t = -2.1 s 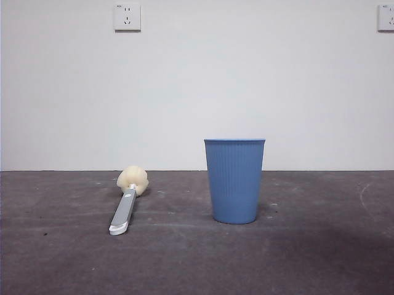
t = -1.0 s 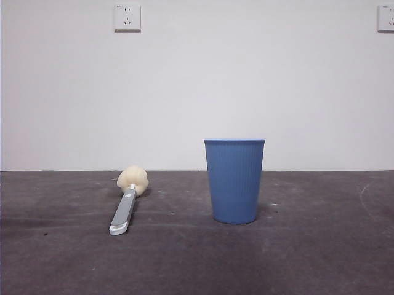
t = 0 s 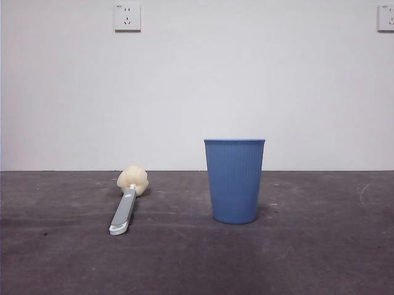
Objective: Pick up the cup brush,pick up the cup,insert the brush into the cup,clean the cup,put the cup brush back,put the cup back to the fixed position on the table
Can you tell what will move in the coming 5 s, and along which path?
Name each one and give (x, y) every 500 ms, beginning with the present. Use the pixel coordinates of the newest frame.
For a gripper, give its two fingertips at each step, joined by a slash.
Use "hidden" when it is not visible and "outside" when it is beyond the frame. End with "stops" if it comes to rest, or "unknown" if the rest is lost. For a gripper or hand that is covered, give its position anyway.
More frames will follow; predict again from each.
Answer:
sponge cup brush with grey handle: (128, 198) (128, 198) (128, 198) (128, 198) (128, 198) (133, 194) (143, 179) (124, 66) (77, 0) stops
left gripper: outside (1, 18)/(35, 10) (63, 163)/(122, 156) (75, 211)/(141, 206) (80, 222)/(138, 220) (95, 217)/(130, 217) (103, 197)/(119, 201) (70, 78)/(87, 81) (21, 5)/(28, 4) (10, 9)/(18, 7) (10, 9)/(18, 8)
right gripper: outside outside outside outside outside outside outside (332, 6)/(363, 42) (276, 106)/(315, 148) (239, 172)/(282, 190) (217, 191)/(259, 197)

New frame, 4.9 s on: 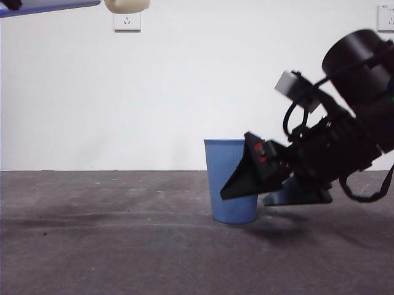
sponge cup brush with grey handle: (77, 2) (77, 4) (76, 7) (75, 15) (95, 33) (142, 86) (149, 103) (183, 126) (155, 139) (165, 131) (167, 121)
blue ribbed cup: (235, 179) (234, 180) (232, 171) (240, 127) (313, 66) (338, 86) (309, 103) (276, 129) (283, 136) (279, 134) (273, 127)
left gripper: (10, 9)/(18, 7) (8, 11)/(16, 9) (7, 12)/(15, 10) outside outside (0, 89)/(5, 83) (10, 104)/(20, 98) (67, 123)/(77, 118) (26, 137)/(36, 131) (43, 128)/(53, 123) (79, 133)/(87, 127)
right gripper: (221, 195)/(263, 202) (210, 185)/(249, 189) (211, 185)/(242, 188) (221, 147)/(251, 153) (315, 97)/(319, 78) (364, 117)/(358, 86) (338, 133)/(327, 100) (312, 157)/(293, 120) (317, 161)/(297, 123) (312, 161)/(294, 123) (304, 157)/(290, 119)

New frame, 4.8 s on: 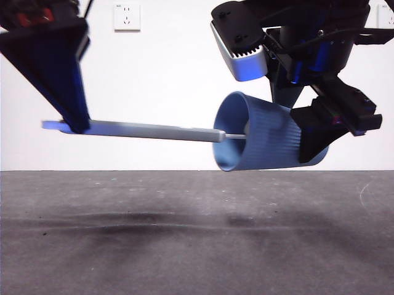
sponge cup brush with grey handle: (187, 133) (142, 106) (98, 79) (92, 56) (92, 139) (90, 187) (89, 200) stops
blue ribbed cup: (268, 132) (279, 121) (289, 107) (281, 4) (270, 0) (267, 0) (269, 0) (271, 0) (255, 2) (197, 28) (175, 124)
left gripper: (79, 133)/(87, 127) outside outside (20, 66)/(31, 65) (39, 164)/(57, 164) (42, 212)/(60, 213) (42, 225)/(74, 223) (43, 222)/(94, 215) (37, 157)/(82, 142) (0, 9)/(14, 0) outside
right gripper: (302, 162)/(285, 123) (306, 152)/(297, 115) (309, 137)/(307, 103) (266, 15)/(287, 6) outside outside outside outside outside (179, 43)/(212, 51) (160, 146)/(190, 145)

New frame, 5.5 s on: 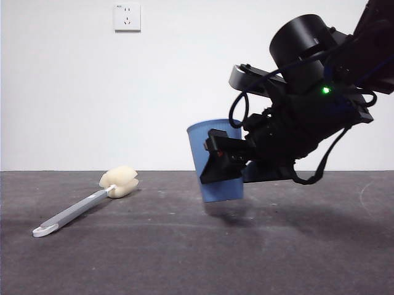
blue ribbed cup: (217, 160) (245, 175) (247, 178) stops
right gripper: (201, 180)/(230, 180) (226, 195)/(255, 194) (229, 205)/(265, 202) (250, 160)/(302, 170) (326, 79)/(357, 105) (381, 41)/(393, 74) stops

